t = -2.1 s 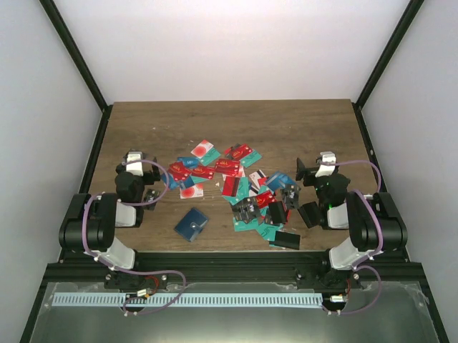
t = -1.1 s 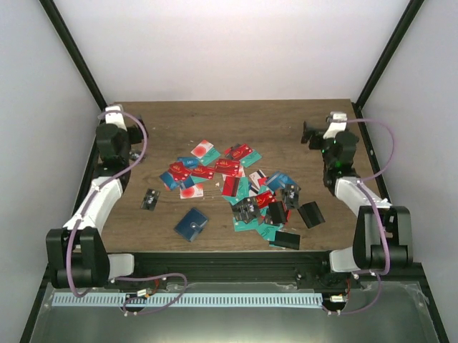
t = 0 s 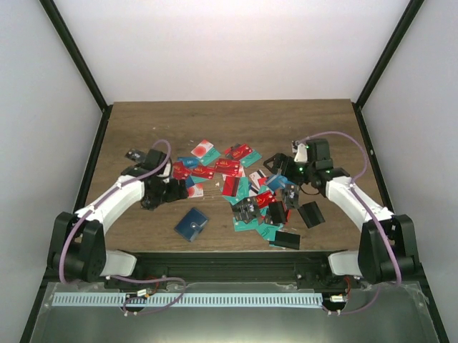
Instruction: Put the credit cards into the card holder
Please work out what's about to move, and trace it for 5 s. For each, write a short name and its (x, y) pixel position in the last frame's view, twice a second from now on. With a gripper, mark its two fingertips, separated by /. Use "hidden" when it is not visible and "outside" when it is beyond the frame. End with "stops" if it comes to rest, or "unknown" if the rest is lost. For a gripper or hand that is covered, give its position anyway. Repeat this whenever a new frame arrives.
blue card holder: (191, 224) (191, 224) (191, 224) (192, 225) (197, 228) (204, 232) (206, 233) (210, 228) (218, 213) (222, 201) (229, 197)
robot's left gripper: (166, 200)/(188, 194) (166, 224)/(187, 216) (177, 235)/(195, 226) (173, 225)/(194, 217) (191, 239)/(213, 234) (192, 241)/(209, 234) (190, 248)/(200, 241) (204, 241)/(204, 240) (213, 218)/(214, 218) (218, 213)/(219, 213) (229, 208)/(229, 207)
robot's right gripper: (264, 163)/(282, 172) (263, 175)/(281, 184) (248, 193)/(267, 200) (257, 199)/(278, 207) (252, 199)/(273, 206) (252, 207)/(272, 213) (254, 212)/(274, 218) (253, 212)/(272, 217) (245, 208)/(258, 209) (240, 208)/(247, 212) (239, 207)/(242, 210)

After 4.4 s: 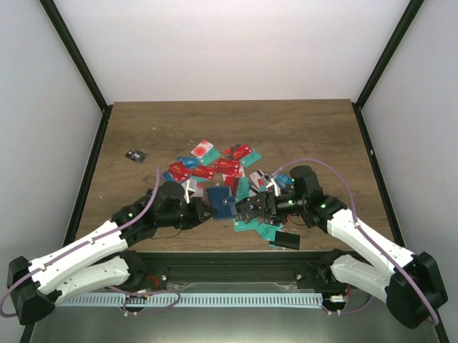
blue card holder: (221, 202) (227, 198) (234, 193) (235, 188) (237, 185) (234, 188) (226, 194) (225, 195) (224, 196) (224, 200) (223, 201)
robot's left gripper: (216, 212)/(217, 212) (227, 209)/(227, 208) (225, 201)/(237, 195) (218, 189)/(223, 187) (231, 185)/(231, 185) (225, 180)/(226, 180) (217, 192)/(218, 192) (218, 192)/(220, 192) (218, 194)/(219, 194) (218, 195)/(219, 195) (215, 198)/(217, 197)
robot's right gripper: (241, 209)/(250, 212) (238, 207)/(243, 210) (239, 206)/(239, 207) (239, 200)/(239, 200) (243, 200)/(242, 200) (233, 186)/(234, 182) (233, 194)/(249, 189) (224, 200)/(243, 193) (225, 198)/(245, 192) (265, 172)/(291, 175) (248, 189)/(261, 186)

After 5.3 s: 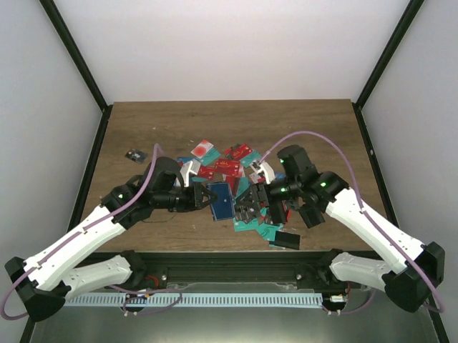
blue card holder: (222, 201) (222, 202) (223, 203) (221, 220) (217, 235) (214, 238) (214, 238) (215, 238) (216, 238) (215, 238) (211, 238)
robot's left gripper: (216, 198)/(217, 198) (217, 199)/(218, 199) (217, 200)/(218, 199) (214, 219)/(215, 218) (203, 231)/(212, 230) (194, 229)/(209, 227) (202, 240)/(218, 240) (206, 240)/(224, 241) (208, 239)/(228, 240) (204, 236)/(221, 237) (193, 232)/(207, 231)
robot's right gripper: (236, 202)/(245, 198) (231, 204)/(238, 202) (233, 200)/(234, 200) (236, 221)/(237, 221) (231, 235)/(232, 235) (230, 237)/(231, 237) (229, 237)/(230, 237) (229, 236)/(230, 236) (230, 237)/(230, 237) stops

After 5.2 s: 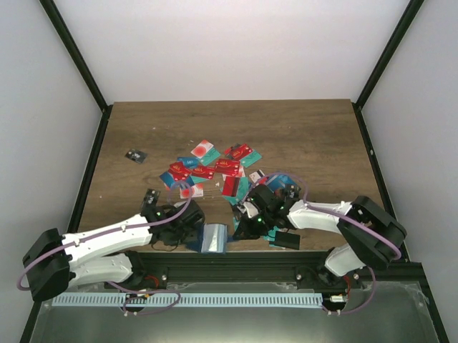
blue card holder: (208, 238) (210, 234) (212, 233) stops
robot's left gripper: (184, 236)/(195, 235) (185, 240)/(187, 239) (189, 237)/(190, 237) (189, 237)/(190, 237) (189, 237)/(190, 237) (190, 237)/(191, 237) (193, 236)/(195, 235) (192, 240)/(196, 239) (194, 230)/(202, 228) (203, 225)/(211, 223) (241, 219)/(248, 218)
robot's right gripper: (234, 237)/(235, 237) (233, 225)/(238, 225) (224, 213)/(233, 213) (219, 224)/(227, 224) (218, 228)/(226, 229) (211, 233)/(218, 234) (203, 235)/(209, 237) (199, 232)/(204, 236) (194, 224)/(202, 227) (201, 214)/(209, 215) (259, 217)/(277, 225)

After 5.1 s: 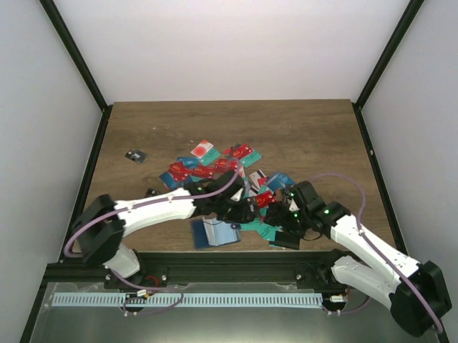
black credit card: (287, 240) (287, 240) (265, 238) (256, 238) (258, 241) (259, 244) (260, 243) (258, 227) (255, 193) (250, 172) (242, 170)
teal card with black stripe: (281, 239) (281, 239) (273, 240) (269, 240) stops
robot's left gripper: (246, 219)/(253, 219) (267, 224)/(273, 224) (253, 227)/(259, 227) (252, 221)/(259, 221) (250, 226)/(256, 226) (255, 234)/(261, 235) (254, 231)/(260, 232) (252, 219)/(259, 219) (231, 194)/(240, 189) (233, 182)/(240, 176) (239, 175)/(241, 174)
robot's right gripper: (264, 220)/(282, 228) (282, 228)/(301, 240) (267, 238)/(284, 247) (253, 243)/(271, 251) (255, 249)/(271, 261) (255, 248)/(266, 259) (261, 254)/(262, 254) (259, 244)/(260, 244) (254, 201)/(254, 201) (247, 183)/(247, 183) (243, 184)/(243, 184)

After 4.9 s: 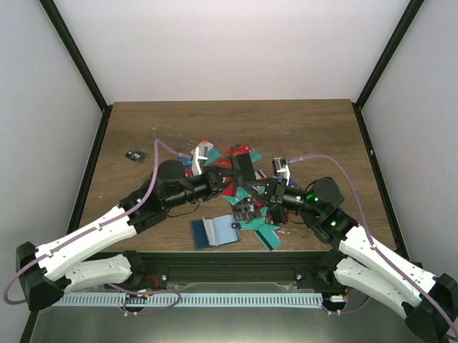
black credit card: (243, 169) (235, 174) (218, 200) (215, 216) (212, 229) stops
robot's left gripper: (238, 176)/(241, 174) (234, 178)/(234, 178) (217, 204)/(218, 204) (212, 221)/(212, 221) (211, 231)/(211, 231) stops
robot's right gripper: (243, 184)/(243, 184) (241, 185)/(242, 191) (236, 191)/(244, 194) (239, 205)/(250, 207) (241, 215)/(252, 218) (241, 220)/(250, 222) (241, 225)/(249, 226) (241, 228)/(247, 229) (239, 228)/(245, 229) stops

